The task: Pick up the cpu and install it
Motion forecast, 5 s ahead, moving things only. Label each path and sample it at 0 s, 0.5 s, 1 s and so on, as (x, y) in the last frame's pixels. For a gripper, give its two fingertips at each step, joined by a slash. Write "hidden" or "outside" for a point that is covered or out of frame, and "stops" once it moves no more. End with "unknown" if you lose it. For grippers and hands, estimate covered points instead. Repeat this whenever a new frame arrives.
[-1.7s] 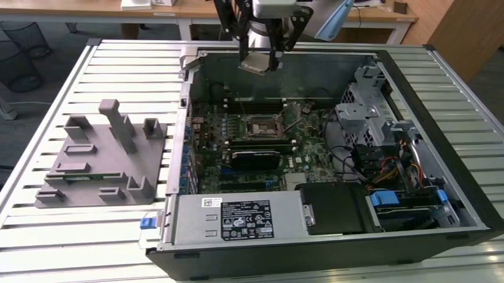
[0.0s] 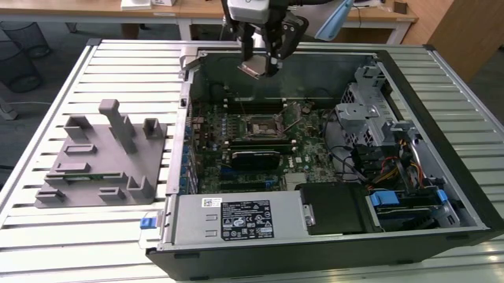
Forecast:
gripper: (268, 85)/(249, 74) (268, 87)/(250, 74) (267, 88)/(251, 74) (266, 89)/(252, 75) (265, 90)/(253, 75) (264, 91)/(253, 76) stops

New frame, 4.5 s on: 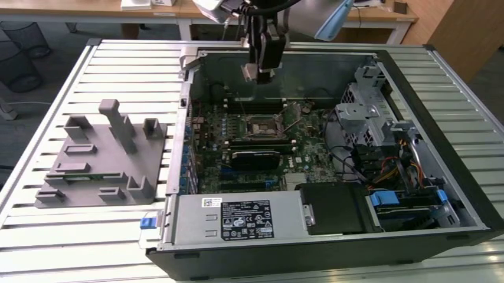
silver CPU: (256, 72) (256, 73) (256, 74) (256, 75) (257, 76) (257, 77) (257, 79) (257, 80) (257, 81) (258, 83) (260, 85)
gripper: (262, 93)/(255, 77) (262, 94)/(255, 78) (261, 95)/(256, 79) (261, 96)/(256, 80) (260, 97)/(256, 81) (260, 98)/(256, 82) (261, 99)/(256, 83) (261, 100)/(257, 84) (261, 101)/(257, 86) stops

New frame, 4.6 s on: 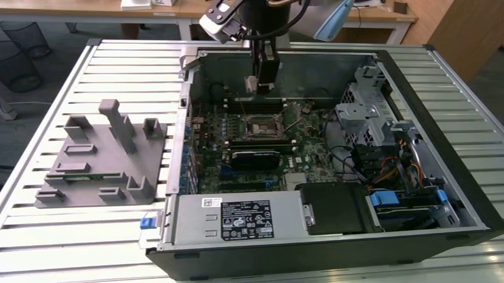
silver CPU: (258, 83) (260, 86) (261, 89) (262, 92) (263, 94) (264, 96) (264, 98) stops
gripper: (262, 103)/(258, 88) (263, 105)/(259, 90) (264, 108)/(260, 92) (264, 111)/(260, 96) (265, 113)/(261, 98) (267, 114)/(263, 99) (267, 117)/(263, 102) stops

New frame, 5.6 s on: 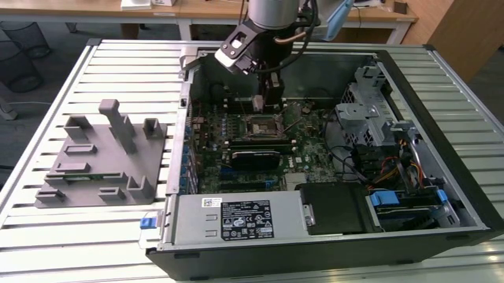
silver CPU: (265, 102) (265, 103) (265, 104) (265, 106) (265, 107) (265, 109) (265, 110) stops
gripper: (267, 120)/(263, 105) (267, 121)/(263, 106) (267, 121)/(263, 107) (268, 123)/(264, 108) (268, 124)/(265, 109) (268, 126)/(264, 111) (268, 128)/(264, 113) stops

